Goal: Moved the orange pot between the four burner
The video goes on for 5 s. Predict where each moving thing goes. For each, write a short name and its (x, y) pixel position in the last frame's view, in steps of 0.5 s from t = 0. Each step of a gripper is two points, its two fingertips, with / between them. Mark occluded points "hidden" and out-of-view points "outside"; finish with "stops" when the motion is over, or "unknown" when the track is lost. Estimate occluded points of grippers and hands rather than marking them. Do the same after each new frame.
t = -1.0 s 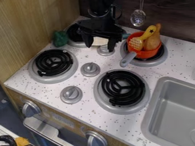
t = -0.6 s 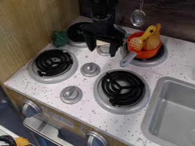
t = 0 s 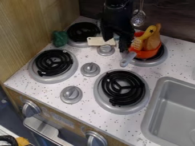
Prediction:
orange pot with grey handle: (143, 47) (143, 47) (143, 47) (143, 47) (143, 47) (141, 47) (138, 47) (135, 46) (125, 46) (114, 48) (115, 52)
yellow toy mallet: (142, 39) (142, 39) (142, 39) (142, 39) (142, 39) (142, 38) (139, 37) (135, 37) (125, 36) (114, 38) (115, 43)
toy chicken drumstick: (153, 40) (153, 40) (153, 40) (153, 40) (153, 40) (152, 40) (149, 39) (146, 39) (136, 38) (124, 39) (125, 45)
black robot gripper: (106, 41)/(122, 52) (114, 40)/(133, 51) (119, 45)/(139, 54) (120, 52)/(139, 60) (119, 59)/(137, 66) (113, 65)/(128, 72) (112, 64)/(126, 71) (110, 64)/(123, 71) (101, 64)/(113, 71) (92, 67)/(104, 74) (92, 71)/(105, 80)

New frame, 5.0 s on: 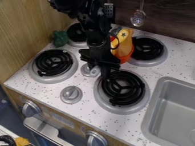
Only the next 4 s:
orange pot with grey handle: (115, 52) (113, 54) (106, 56) (106, 57) stops
yellow toy mallet: (115, 43) (113, 45) (105, 47) (106, 48) stops
toy chicken drumstick: (125, 45) (123, 46) (115, 49) (116, 50) stops
black robot gripper: (92, 71)/(105, 80) (91, 73)/(104, 81) (84, 76)/(98, 83) (82, 78)/(99, 85) (82, 77)/(102, 83) (87, 70)/(108, 76) (93, 64)/(115, 70) (107, 59)/(129, 67) (115, 57)/(137, 65)

